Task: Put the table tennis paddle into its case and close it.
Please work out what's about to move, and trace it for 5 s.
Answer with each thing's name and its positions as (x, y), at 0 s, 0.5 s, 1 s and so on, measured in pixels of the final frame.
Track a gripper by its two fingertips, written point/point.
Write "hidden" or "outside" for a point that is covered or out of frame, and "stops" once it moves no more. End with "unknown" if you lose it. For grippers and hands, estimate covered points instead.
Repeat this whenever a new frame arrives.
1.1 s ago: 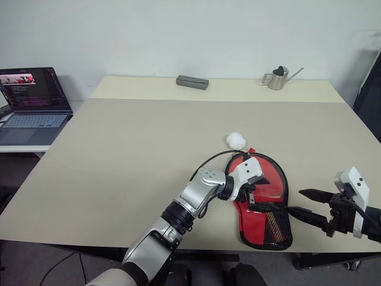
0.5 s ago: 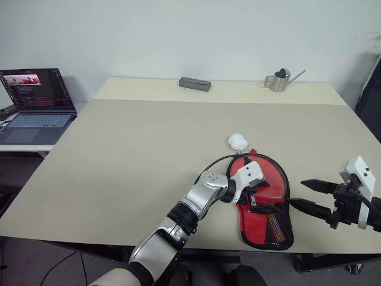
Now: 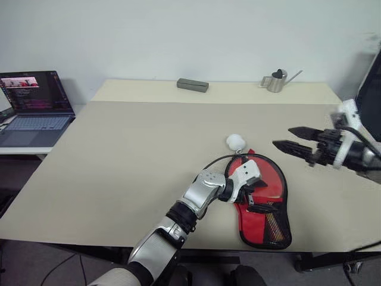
white plush zipper charm: (236, 142) (237, 142) (235, 143) (232, 143) (229, 142) (244, 132) (261, 129) (278, 137) (291, 143) (298, 144) (306, 149)
left gripper: (268, 185)/(279, 210) (269, 185)/(279, 210) (267, 185)/(278, 210) (265, 184)/(276, 208) (264, 184)/(275, 207) (262, 184)/(274, 208) (262, 185)/(273, 208) (262, 183)/(273, 206) (261, 182)/(274, 204) (262, 183)/(274, 206) (265, 184)/(276, 208)
right gripper: (272, 142)/(288, 129) (229, 129)/(245, 122) (220, 138)/(236, 131) (221, 144)/(233, 136) (224, 144)/(230, 139) (238, 136)/(242, 131) (255, 132)/(257, 127) (273, 137)/(273, 132) (286, 142)/(285, 139) (294, 143)/(293, 140) (301, 148)/(300, 144)

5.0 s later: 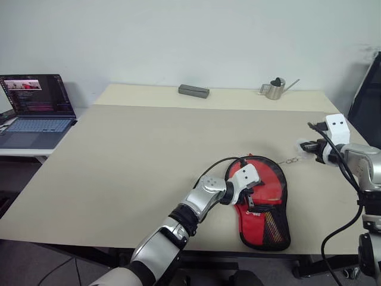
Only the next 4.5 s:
white plush zipper charm: (306, 149) (313, 176) (317, 206) (316, 240) (310, 268) (299, 274) (285, 274) (286, 277) (281, 275) (279, 274)
left gripper: (265, 184)/(276, 208) (267, 185)/(278, 210) (268, 187)/(279, 212) (270, 189)/(280, 214) (270, 189)/(280, 214) (269, 189)/(279, 214) (268, 189)/(278, 214) (267, 187)/(277, 213) (223, 163)/(234, 186) (171, 132)/(190, 148)
right gripper: (301, 148)/(300, 144) (307, 174)/(309, 170) (311, 203)/(316, 199) (310, 239)/(316, 231) (305, 268)/(310, 257) (295, 274)/(299, 262) (285, 267)/(288, 248) (269, 213)/(274, 197) (270, 167)/(271, 160) (280, 145)/(286, 138)

